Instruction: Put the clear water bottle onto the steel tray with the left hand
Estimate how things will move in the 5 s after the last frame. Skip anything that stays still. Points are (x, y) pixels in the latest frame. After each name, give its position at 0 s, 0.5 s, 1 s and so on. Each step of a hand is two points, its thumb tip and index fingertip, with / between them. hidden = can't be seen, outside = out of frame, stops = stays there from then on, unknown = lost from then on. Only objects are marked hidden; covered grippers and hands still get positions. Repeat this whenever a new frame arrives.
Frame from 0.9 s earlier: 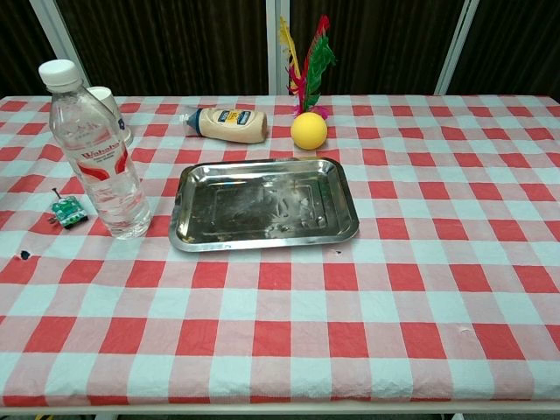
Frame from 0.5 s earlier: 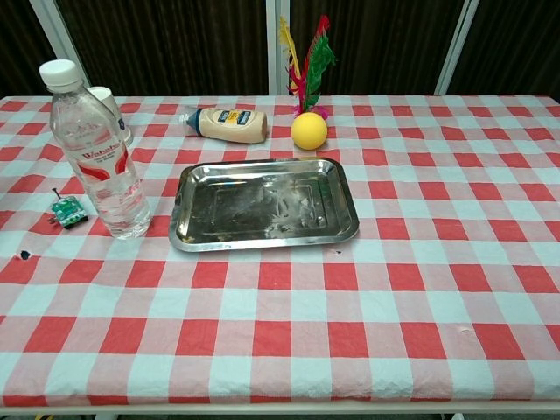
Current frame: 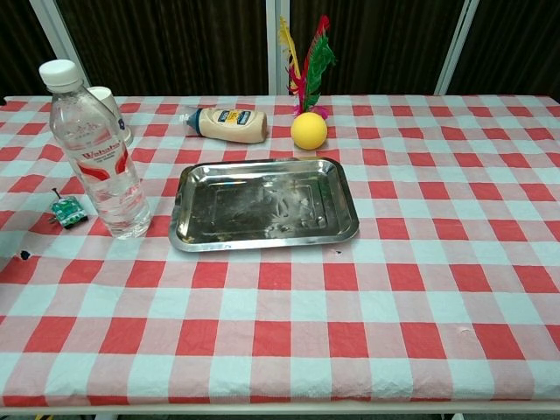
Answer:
clear water bottle: (99, 156) (99, 156) (104, 154) (103, 153) (99, 137) (107, 9) (109, 3) (112, 37) (98, 2) (172, 34) (217, 96)
left robot hand: outside (66, 172)/(54, 107) (108, 178)/(90, 117) (129, 169)/(107, 117) (126, 135)/(98, 95) outside outside (138, 31)/(114, 0) outside (214, 29)/(194, 0) (247, 90)/(224, 53)

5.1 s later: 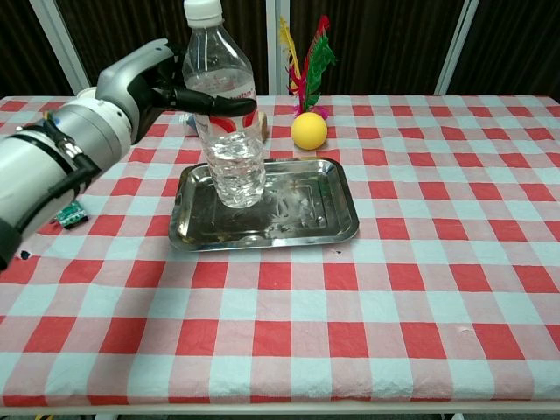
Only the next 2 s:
clear water bottle: (224, 109) (232, 137) (242, 141) stops
left robot hand: (255, 106)/(232, 66) (261, 142)/(240, 100) (265, 150)/(238, 81) (248, 89)/(223, 2) outside

